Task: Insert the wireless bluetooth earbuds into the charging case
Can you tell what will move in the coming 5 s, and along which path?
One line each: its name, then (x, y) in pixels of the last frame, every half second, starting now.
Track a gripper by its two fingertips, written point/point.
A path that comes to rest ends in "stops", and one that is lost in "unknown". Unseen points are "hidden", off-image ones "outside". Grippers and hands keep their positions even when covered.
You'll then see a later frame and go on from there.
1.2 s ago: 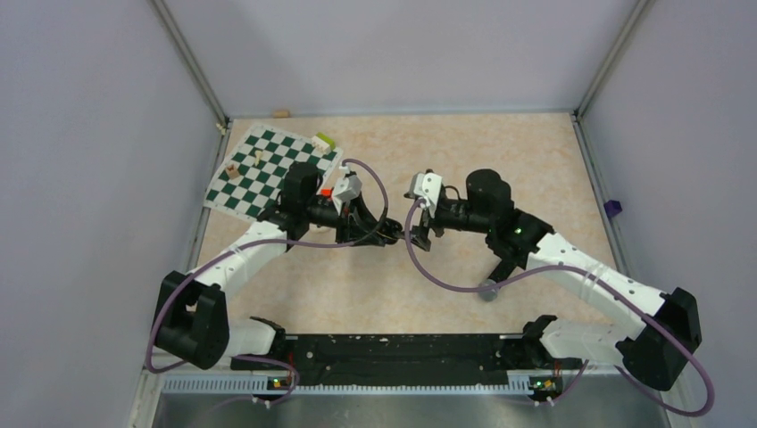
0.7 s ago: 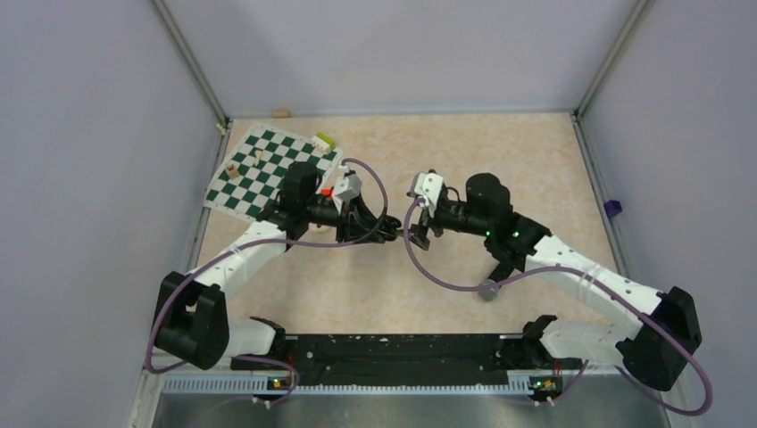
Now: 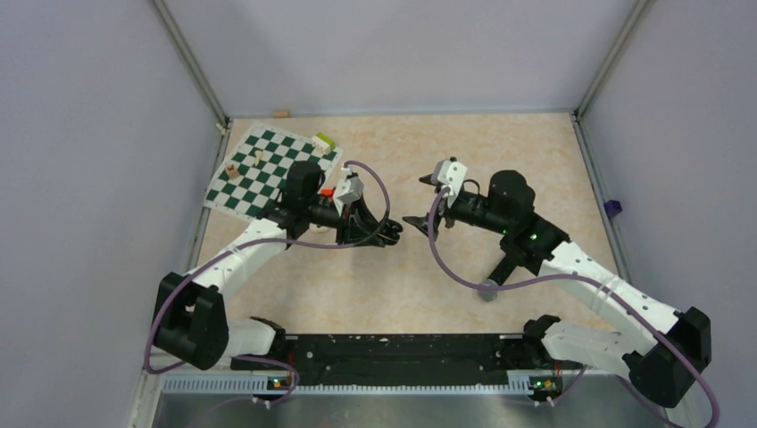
black earbud charging case: (393, 229) (393, 229) (391, 238) (389, 247) (388, 233) (387, 219) (386, 205) stops
robot's left gripper: (388, 236)/(386, 243) (387, 235)/(386, 242) (387, 239)/(385, 246) (386, 245)/(384, 252) (376, 218)/(377, 224) (381, 213)/(385, 215) (381, 209)/(386, 208) (371, 210)/(386, 211) (274, 174)/(304, 188) (280, 210)/(307, 225) (279, 211)/(305, 225)
robot's right gripper: (404, 215)/(419, 179) (403, 226)/(414, 188) (396, 225)/(409, 192) (398, 242)/(404, 203) (433, 177)/(465, 152) (446, 167)/(480, 146) (448, 167)/(483, 146) (444, 176)/(475, 151) (437, 194)/(462, 167) stops

